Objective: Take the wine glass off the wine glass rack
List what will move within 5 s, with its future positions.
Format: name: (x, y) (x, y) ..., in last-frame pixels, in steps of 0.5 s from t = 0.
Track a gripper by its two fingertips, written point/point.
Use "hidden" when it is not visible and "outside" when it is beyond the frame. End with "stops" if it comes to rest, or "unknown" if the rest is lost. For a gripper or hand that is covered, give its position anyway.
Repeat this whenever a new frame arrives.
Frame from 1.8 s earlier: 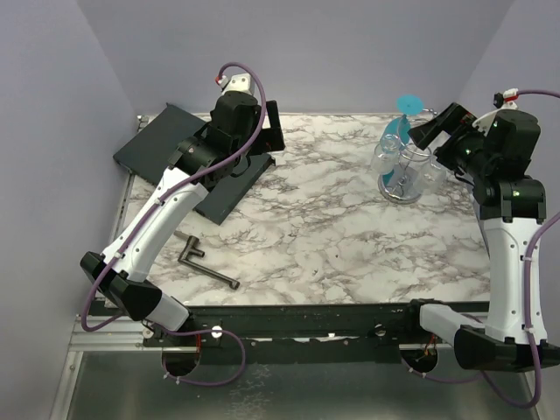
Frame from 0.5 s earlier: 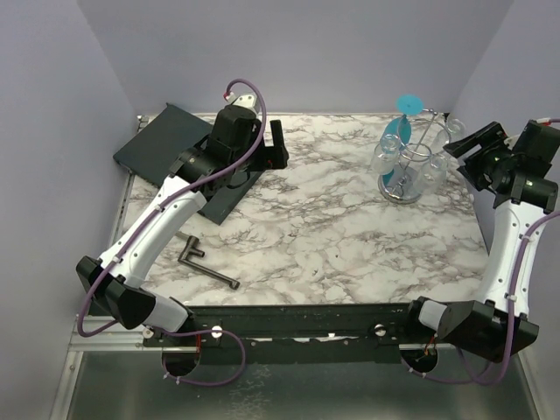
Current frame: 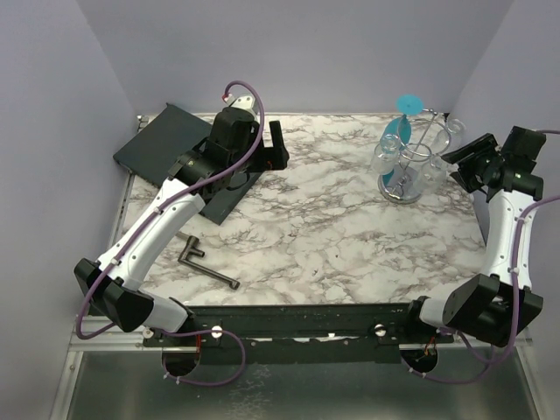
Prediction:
clear wine glass: (431, 175) (431, 175) (430, 175) (431, 177) (439, 183) (440, 184) (440, 185) (438, 188) (428, 190) (415, 181) (388, 169)
robot's left gripper: (255, 157)/(288, 155) (256, 156)/(288, 154) (255, 155)/(287, 153) (257, 156)/(289, 154) (259, 157)/(290, 155) (259, 157)/(290, 155) (259, 156)/(290, 154) (259, 154)/(291, 151) (270, 168)/(298, 160) (293, 178)/(311, 164) (313, 173)/(323, 156)
robot's right gripper: (445, 157)/(453, 173) (443, 162)/(447, 172) (442, 162)/(444, 169) (445, 164)/(446, 167) (447, 166)/(448, 168) (448, 167)/(448, 168) (448, 170)/(448, 171) (449, 171)/(449, 172) (440, 175)/(440, 177) (426, 170)/(426, 171) (399, 156)/(399, 157)

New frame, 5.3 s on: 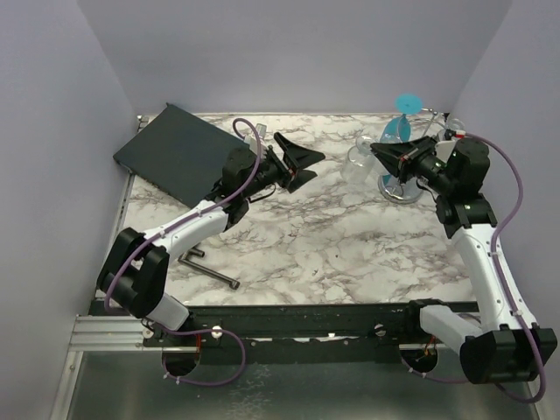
clear wine glass: (359, 161) (334, 146) (324, 137) (319, 129) (317, 126) (311, 132) (294, 150) (274, 180) (270, 193) stops
robot's left gripper: (316, 173)/(324, 155) (320, 164)/(320, 147) (317, 149)/(311, 137) (312, 132)/(307, 127) (308, 126)/(305, 123) (304, 125)/(305, 125) (300, 127)/(301, 127) (281, 179)/(282, 179) (279, 192)/(280, 192) (280, 194)/(287, 194) (278, 192)/(295, 193)
robot's right gripper: (372, 146)/(372, 147) (349, 130)/(348, 131) (343, 121)/(342, 122) (340, 114)/(339, 115) (344, 110)/(342, 115) (350, 125)/(353, 146) (368, 120)/(386, 141) (367, 131)/(392, 149) (384, 138)/(408, 157) (392, 151)/(410, 172) (393, 155)/(410, 177)

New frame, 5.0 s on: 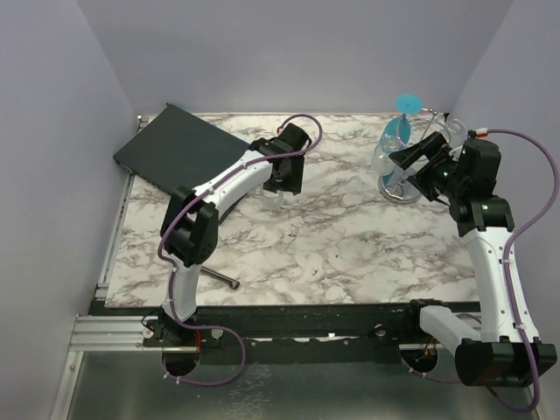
robot's left gripper: (278, 192)/(295, 193) (276, 180)/(298, 182) (277, 168)/(302, 170) (275, 166)/(301, 167) stops
robot's right gripper: (393, 155)/(410, 177) (394, 155)/(411, 176) (396, 148)/(403, 165) (385, 147)/(389, 161) (393, 145)/(396, 157) (393, 145)/(395, 154) (394, 145)/(394, 148) stops

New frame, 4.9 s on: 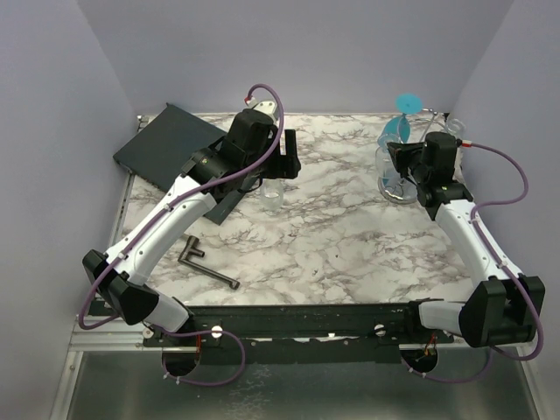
clear wine glass: (387, 158) (386, 158) (379, 155) (376, 154) (371, 152) (364, 135) (349, 112) (335, 105) (328, 101) (326, 97) (326, 97)
robot's left gripper: (274, 165)/(300, 166) (274, 166)/(300, 167) (274, 165)/(300, 166) (276, 160)/(303, 159) (284, 157)/(308, 151) (293, 145)/(312, 135) (306, 135)/(317, 122) (313, 122)/(318, 109) (316, 112)/(316, 101) (316, 104)/(313, 98) (314, 102)/(312, 99)
robot's right gripper: (391, 145)/(391, 146) (390, 146)/(390, 146) (384, 142)/(384, 142) (380, 141)/(380, 142) (376, 141)/(376, 141) (372, 122)/(372, 123) (362, 99)/(362, 99) (351, 91)/(351, 91) (346, 88)/(345, 88) stops

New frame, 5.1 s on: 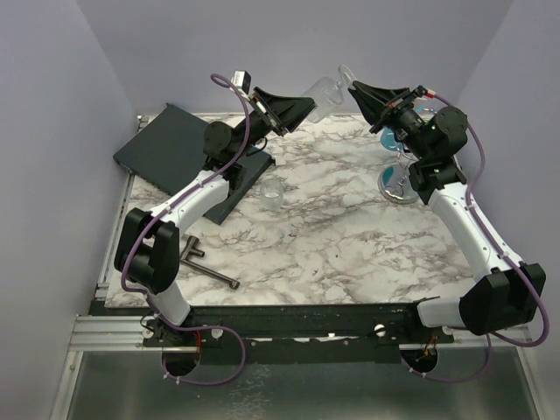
clear wine glass: (326, 97) (323, 102) (319, 113) (311, 128) (288, 154) (246, 206) (243, 221) stops
robot's left gripper: (314, 102)/(312, 99) (312, 104)/(311, 101) (310, 107)/(310, 106) (311, 119)/(312, 118) (291, 148)/(292, 148) (254, 205)/(256, 204) (253, 221)/(255, 221) (256, 222)/(257, 221) (253, 221)/(259, 221) (248, 216)/(264, 215) (242, 205)/(266, 203)
robot's right gripper: (349, 88)/(349, 88) (350, 95)/(350, 95) (345, 110)/(345, 110) (346, 127)/(346, 130) (364, 115)/(378, 135) (370, 121)/(392, 140) (374, 121)/(399, 139) (377, 113)/(403, 131) (377, 115)/(403, 132) (378, 109)/(404, 127) (429, 98)/(453, 122)

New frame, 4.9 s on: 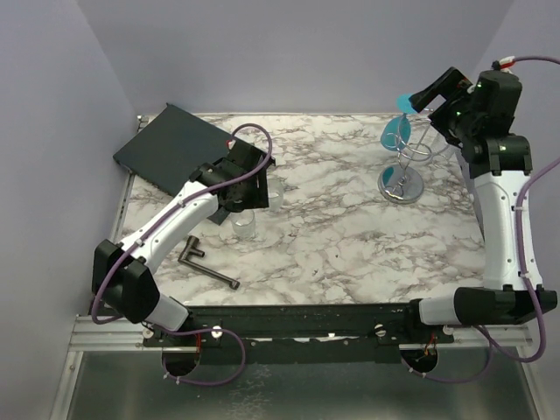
robot's left gripper: (243, 208)/(266, 206) (241, 189)/(271, 186) (252, 175)/(283, 174) (256, 172)/(286, 172) (257, 172)/(287, 173) stops
robot's right gripper: (414, 98)/(439, 120) (465, 105)/(481, 132) (467, 118)/(476, 140) (465, 124)/(472, 141) (465, 124)/(470, 136) (462, 128)/(464, 135) (461, 130)/(463, 133) (463, 129)/(463, 130) stops

